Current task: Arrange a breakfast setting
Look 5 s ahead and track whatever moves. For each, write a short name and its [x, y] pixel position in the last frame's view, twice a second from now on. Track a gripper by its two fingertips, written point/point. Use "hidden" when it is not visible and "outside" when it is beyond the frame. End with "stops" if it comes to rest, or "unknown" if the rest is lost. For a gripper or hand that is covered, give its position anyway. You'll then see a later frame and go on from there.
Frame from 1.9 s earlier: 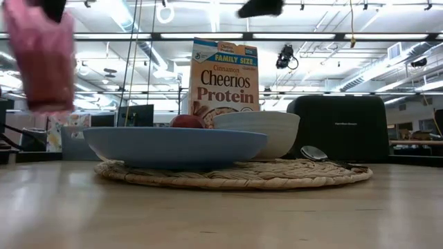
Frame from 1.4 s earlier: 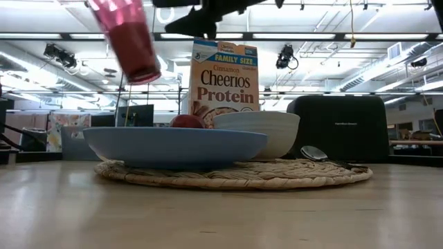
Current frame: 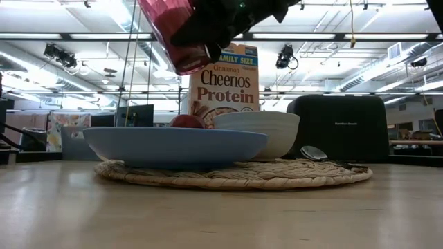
pink translucent cup: [174, 29] [181, 24] [269, 42] [308, 73] [323, 97] [316, 115] [310, 125] stops
robot's right gripper: [171, 45]/[174, 62] [178, 40]/[182, 56] [262, 66]/[265, 77] [305, 100]/[312, 105] [309, 121]/[318, 123] [304, 141]/[316, 141] [297, 150]/[311, 150] [293, 154]/[307, 156] [304, 153]/[318, 156] [304, 152]/[319, 155] [307, 151]/[322, 155]

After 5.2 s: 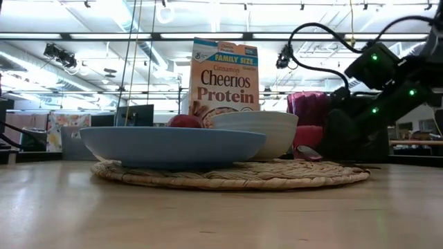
robot's right gripper: [311, 154]/[325, 158] [360, 115]/[367, 124] [323, 41]/[335, 51] [319, 85]/[327, 87] [330, 95]/[325, 96] [330, 96]/[326, 99] [330, 100]/[326, 101] [331, 94]/[327, 96] [332, 98]/[327, 100] [330, 97]/[325, 98] [329, 97]/[323, 97]

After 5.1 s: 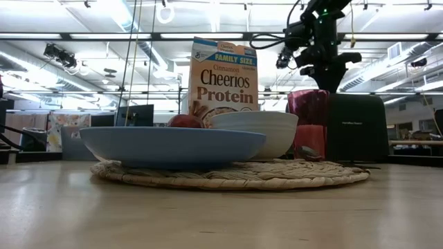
slice of toast: hidden hidden hidden [320, 55] [296, 20] hidden hidden hidden [170, 115] [168, 121] hidden
robot's right gripper: [331, 98]/[325, 98] [329, 100]/[328, 100] [331, 87]/[330, 87] [330, 51]/[330, 51] outside outside outside [186, 21]/[185, 20] [188, 101]/[187, 99] [183, 116]/[177, 104] [218, 22]/[212, 19]

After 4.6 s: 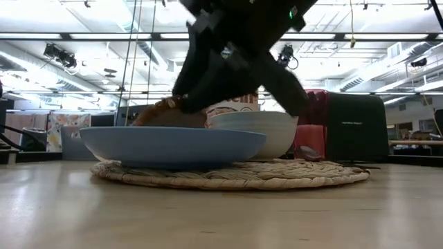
robot's left gripper: outside outside outside outside [168, 21]/[168, 20] [135, 47]/[135, 45] [124, 58]/[123, 57] [122, 74]/[121, 73] [121, 76]/[120, 75] [118, 67]/[116, 65] [111, 57]/[109, 55]
robot's right gripper: [184, 112]/[177, 100] outside outside outside outside [362, 1]/[359, 4] [348, 42]/[346, 44] [345, 71]/[343, 72] stops

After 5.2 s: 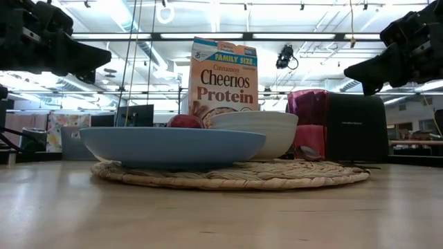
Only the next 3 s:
robot's right gripper: [344, 72]/[342, 74] [345, 70]/[343, 72] [351, 40]/[349, 42] stops

